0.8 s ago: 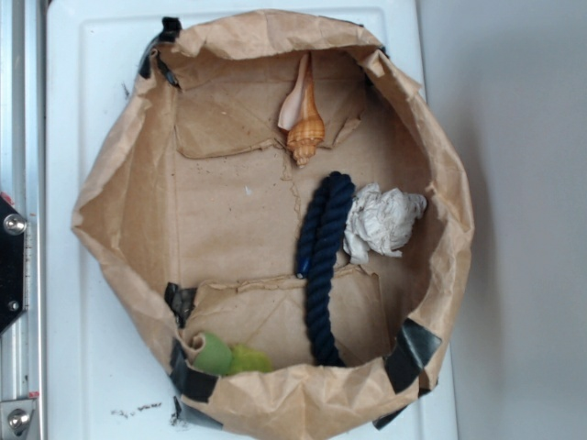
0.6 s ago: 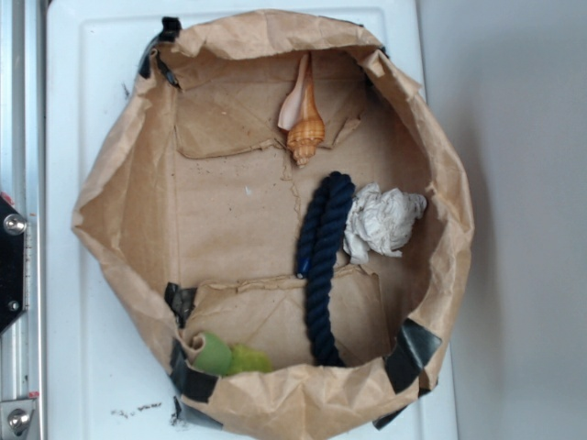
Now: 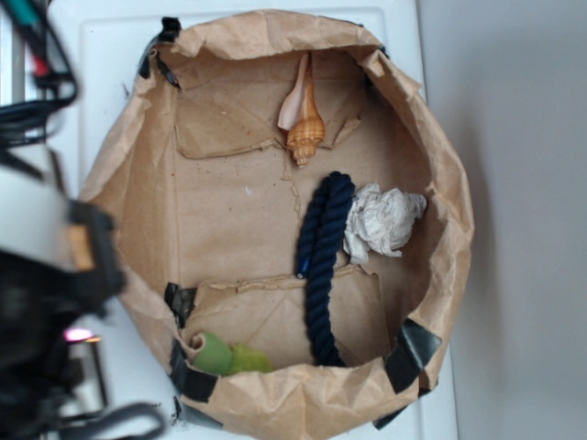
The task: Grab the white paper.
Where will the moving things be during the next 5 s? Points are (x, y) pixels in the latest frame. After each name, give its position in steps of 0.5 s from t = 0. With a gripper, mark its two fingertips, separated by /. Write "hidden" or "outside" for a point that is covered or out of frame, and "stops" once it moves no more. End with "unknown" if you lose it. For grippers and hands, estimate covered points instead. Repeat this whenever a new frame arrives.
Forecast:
black robot gripper: (57, 188)/(90, 353) (213, 206)/(218, 344) (280, 183)/(280, 301) (346, 176)/(342, 286) (360, 177)/(354, 287) (350, 173)/(340, 278) (341, 169)/(327, 269) (363, 175)/(348, 269) (389, 183)/(376, 273) (390, 184)/(379, 273) (393, 188)/(380, 273)

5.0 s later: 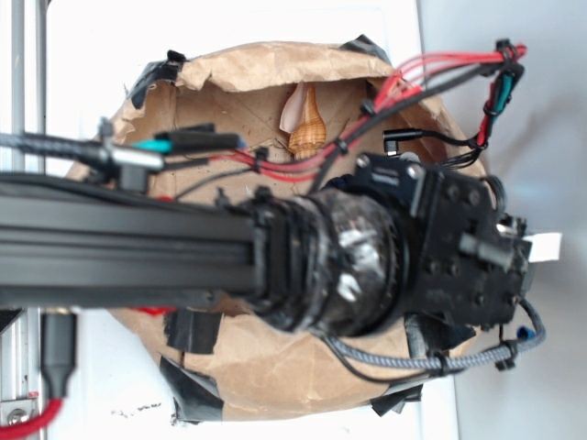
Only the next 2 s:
black robot gripper: (393, 188)/(380, 273) (395, 207)/(382, 263) (408, 222)/(398, 263) (435, 229)/(429, 281) (445, 229)/(438, 295)

